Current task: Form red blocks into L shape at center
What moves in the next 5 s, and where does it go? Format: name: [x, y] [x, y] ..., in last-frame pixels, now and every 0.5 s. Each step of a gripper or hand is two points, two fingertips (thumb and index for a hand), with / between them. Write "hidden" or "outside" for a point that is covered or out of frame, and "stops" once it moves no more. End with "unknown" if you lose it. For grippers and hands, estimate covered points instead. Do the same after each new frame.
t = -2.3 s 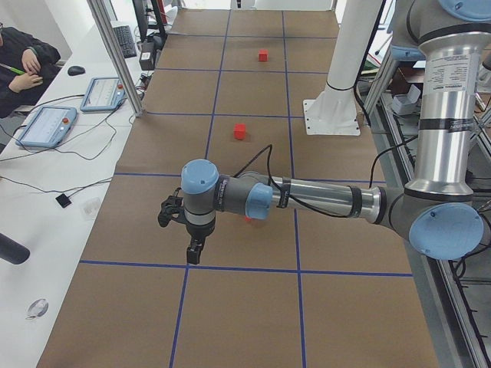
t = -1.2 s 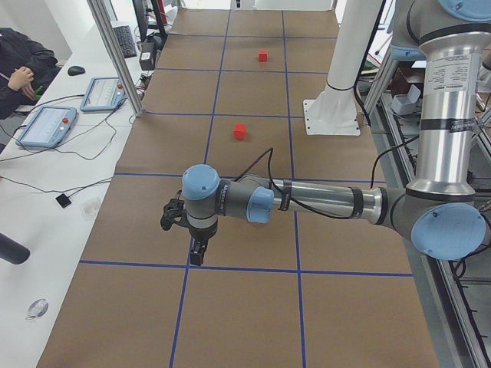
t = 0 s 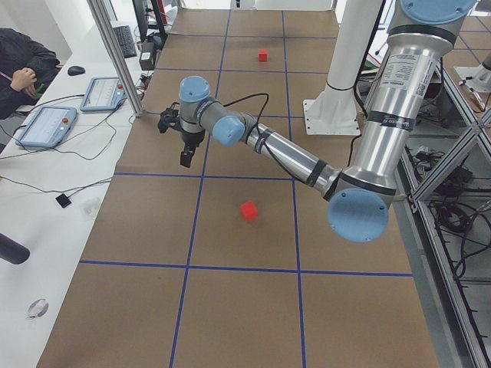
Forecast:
red cube: hidden hidden [239, 131] [239, 131] [239, 131] [239, 131] [239, 131] [233, 123] [226, 113] [219, 108] [219, 110]
robot's left gripper: [187, 168]/[195, 149] [216, 132]/[219, 116] [237, 130]/[239, 116] [237, 128]/[239, 116] [236, 132]/[238, 120] [239, 135]/[242, 123] [239, 137]/[241, 126] [235, 131]/[236, 124] [226, 117]/[227, 110] [220, 113]/[220, 107] [218, 114]/[219, 108]

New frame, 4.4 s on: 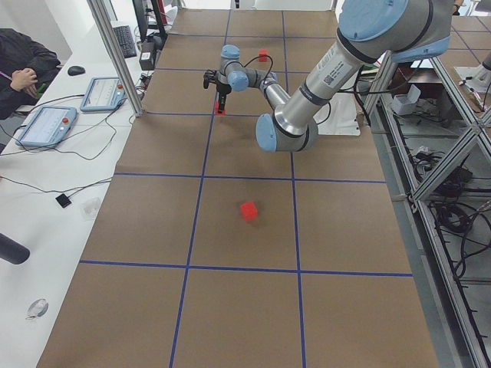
hand on the left: [28, 70]/[36, 74] [28, 70]/[36, 74] [28, 70]/[36, 74] [28, 70]/[36, 74] [28, 70]/[37, 74] [28, 70]/[37, 75] [28, 72]/[36, 76] [28, 73]/[36, 78] [30, 80]/[39, 84] [33, 88]/[42, 92] [34, 88]/[44, 91]
hand on the right: [28, 89]/[35, 96] [28, 89]/[35, 96] [28, 89]/[35, 96] [28, 89]/[35, 96] [28, 89]/[35, 96] [28, 89]/[35, 95] [28, 88]/[34, 95] [28, 88]/[33, 94] [25, 85]/[31, 91] [22, 81]/[28, 89] [18, 80]/[24, 88]
robot's left gripper: [220, 113]/[221, 107] [218, 114]/[219, 108] [220, 116]/[221, 107] [218, 110]/[220, 98] [214, 106]/[216, 93] [207, 124]/[208, 109] [207, 138]/[209, 122] stops
robot's right gripper: [239, 8]/[239, 3] [239, 8]/[239, 3] [239, 8]/[239, 3] [236, 7]/[236, 2] [231, 14]/[229, 8] [230, 29]/[230, 25] [238, 39]/[239, 35] [251, 47]/[252, 41] [258, 54]/[258, 47] [260, 56]/[260, 48] [262, 59]/[262, 51]

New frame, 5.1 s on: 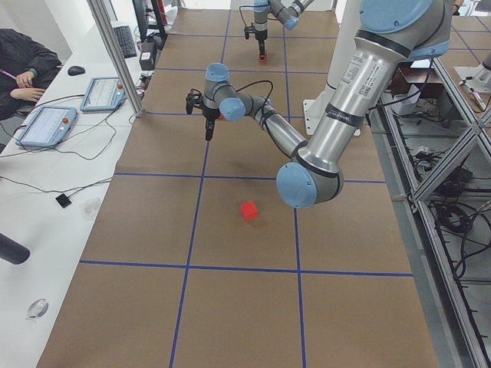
red cube: [262, 55] [262, 56] [262, 56] [257, 59] [249, 62] [245, 74] [242, 89] [239, 99] [237, 106] [234, 108] hidden
hand on the left: [34, 88]/[44, 90] [30, 76]/[40, 79] [26, 63]/[37, 68] [24, 55]/[34, 60] [23, 49]/[31, 54] [19, 39]/[25, 43] [14, 28]/[19, 31] [13, 25]/[18, 28] [13, 26]/[18, 29] [16, 31]/[22, 35] [13, 31]/[19, 36]
hand on the right: [18, 80]/[23, 87] [19, 68]/[20, 71] [20, 57]/[17, 55] [22, 49]/[19, 45] [26, 44]/[23, 39] [26, 36]/[21, 30] [23, 27]/[17, 19] [23, 25]/[17, 16] stops
robot's left gripper: [208, 140]/[209, 125] [208, 140]/[210, 125] [208, 140]/[209, 125] [208, 140]/[209, 125] [209, 144]/[210, 129] [209, 157]/[212, 141] [209, 169]/[213, 154] stops
robot's right gripper: [263, 59]/[262, 52] [264, 60]/[263, 52] [265, 59]/[264, 54] [263, 57]/[262, 53] [251, 59]/[250, 56] [247, 77]/[247, 72] [245, 93]/[244, 87] [239, 106]/[239, 100] [237, 109]/[238, 103] [235, 112]/[236, 105] [232, 113]/[233, 107]

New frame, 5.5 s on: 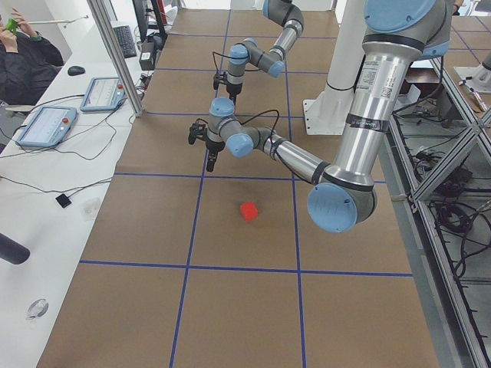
hand on the left: [9, 30]/[15, 35] [13, 34]/[18, 38] [14, 35]/[19, 39] [14, 35]/[20, 40] [15, 36]/[21, 41] [15, 37]/[22, 41] [15, 38]/[23, 42] [18, 37]/[25, 42] [20, 37]/[27, 42] [22, 36]/[29, 42] [24, 39]/[31, 42]
hand on the right: [17, 23]/[11, 15] [18, 24]/[11, 15] [18, 24]/[11, 16] [18, 23]/[11, 16] [18, 23]/[11, 16] [19, 23]/[12, 16] [20, 24]/[13, 15] [24, 22]/[17, 14] [27, 21]/[21, 13] [30, 20]/[24, 12] [28, 27]/[22, 21]
robot's left gripper: [209, 171]/[214, 155] [209, 171]/[214, 155] [209, 171]/[214, 155] [209, 172]/[214, 156] [209, 172]/[213, 156] [213, 176]/[217, 159] [232, 197]/[236, 180] [240, 212]/[236, 193] [239, 217]/[234, 198] [245, 216]/[240, 197] [248, 218]/[243, 200]
robot's right gripper: [231, 114]/[231, 107] [230, 113]/[231, 107] [230, 113]/[231, 107] [230, 114]/[230, 105] [229, 113]/[229, 104] [226, 107]/[227, 97] [225, 94]/[227, 85] stops

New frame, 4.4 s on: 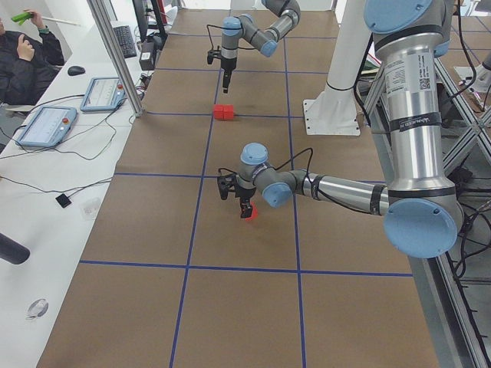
red cube: [249, 211] [249, 211] [249, 211] [249, 211] [249, 211] [249, 211] [236, 194] [222, 170] [208, 142] [211, 133] [214, 123]
hand on the right: [31, 19]/[25, 11] [28, 26]/[22, 20] [26, 32]/[20, 28] [29, 40]/[24, 33] [25, 40]/[20, 32] [9, 32]/[5, 27] stops
robot's left gripper: [244, 216]/[239, 197] [248, 218]/[243, 200] [250, 219]/[245, 201] [253, 219]/[248, 201] [253, 220]/[248, 202] [252, 221]/[248, 204] [245, 209]/[242, 198] [223, 172]/[218, 163] [214, 142]/[206, 136] [217, 132]/[208, 127] [220, 125]/[211, 121]
robot's right gripper: [226, 93]/[228, 83] [226, 93]/[228, 83] [226, 93]/[229, 83] [227, 93]/[229, 83] [227, 93]/[229, 83] [227, 93]/[229, 83] [227, 93]/[229, 83] [226, 92]/[228, 83] [226, 81]/[228, 72] [236, 72]/[238, 64] [240, 75]/[241, 66]

